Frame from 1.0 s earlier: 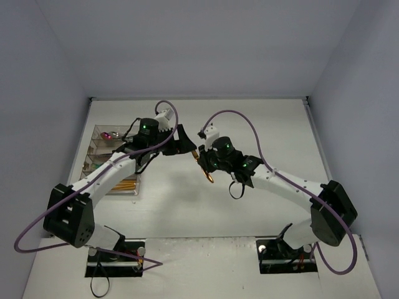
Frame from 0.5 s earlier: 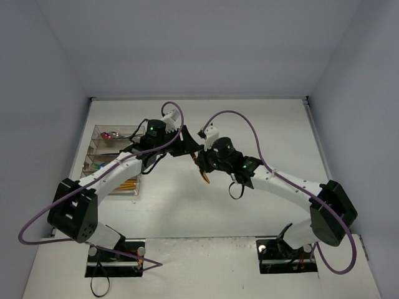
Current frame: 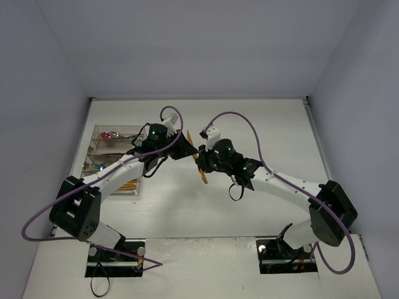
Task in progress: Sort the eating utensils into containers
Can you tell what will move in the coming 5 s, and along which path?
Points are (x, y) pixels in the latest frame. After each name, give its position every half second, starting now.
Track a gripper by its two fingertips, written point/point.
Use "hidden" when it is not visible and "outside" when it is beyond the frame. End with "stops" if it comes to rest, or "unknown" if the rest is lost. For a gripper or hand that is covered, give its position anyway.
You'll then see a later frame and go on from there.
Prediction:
gold knife: (197, 157) (184, 156) (142, 142) (124, 144) (120, 151) stops
black knife: (211, 142) (211, 142) (211, 142) (211, 142) (211, 142) (211, 142) (211, 142) (211, 142) (207, 144) (198, 149) (189, 155)
robot's left gripper: (196, 151)/(198, 151) (182, 148)/(183, 148) (114, 132)/(114, 131) (113, 141)/(113, 139) (114, 149)/(117, 138) (104, 144)/(112, 130) (126, 143)/(145, 140) (121, 150)/(142, 148) (122, 150)/(143, 148) (140, 152)/(158, 150) (167, 149)/(181, 146)
robot's right gripper: (196, 161)/(198, 160) (193, 160)/(209, 153) (204, 158)/(221, 153) (208, 160)/(224, 155) (208, 161)/(225, 156) (210, 155)/(228, 153) (208, 148)/(223, 148) (208, 145)/(219, 146) (211, 143)/(214, 143) (206, 157)/(208, 157) (187, 160)/(189, 158)

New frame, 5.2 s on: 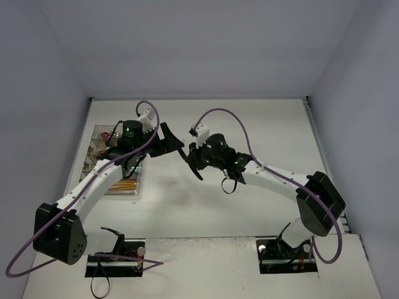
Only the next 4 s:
black knife: (185, 157) (185, 156) (185, 157) (158, 153) (127, 147) (120, 150) stops
robot's left gripper: (170, 148)/(183, 144) (180, 150)/(186, 147) (183, 149)/(184, 148) (140, 135)/(141, 134) (110, 139)/(111, 137) (112, 144)/(114, 138) (108, 146)/(113, 136) (84, 113)/(101, 106) (53, 126)/(84, 121)
robot's right gripper: (186, 160)/(188, 158) (185, 158)/(187, 156) (184, 158)/(190, 155) (195, 153)/(208, 147) (209, 155)/(223, 150) (210, 156)/(225, 151) (212, 157)/(227, 151) (239, 133)/(266, 131) (285, 128)/(319, 130)

